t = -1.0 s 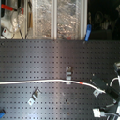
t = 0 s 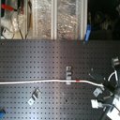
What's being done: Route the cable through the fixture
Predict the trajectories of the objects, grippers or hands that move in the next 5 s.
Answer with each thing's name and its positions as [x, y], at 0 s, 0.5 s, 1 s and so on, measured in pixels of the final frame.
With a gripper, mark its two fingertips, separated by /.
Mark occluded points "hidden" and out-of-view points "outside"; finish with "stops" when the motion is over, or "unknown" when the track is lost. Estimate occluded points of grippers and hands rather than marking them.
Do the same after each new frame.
white cable with red mark: [54, 80] [53, 80] [51, 80] [50, 80] [50, 80] [50, 80] [50, 80] [50, 80] [49, 80] [49, 81] [48, 81]
robot gripper: [109, 87]/[107, 89] [108, 87]/[107, 89] [103, 84]/[101, 86] [101, 83]/[99, 85] [101, 83]/[100, 85] [102, 83]/[100, 85] [101, 82]/[100, 84] [101, 81]/[99, 83] [100, 80]/[98, 82] [99, 79]/[97, 81] [98, 78]/[97, 80]

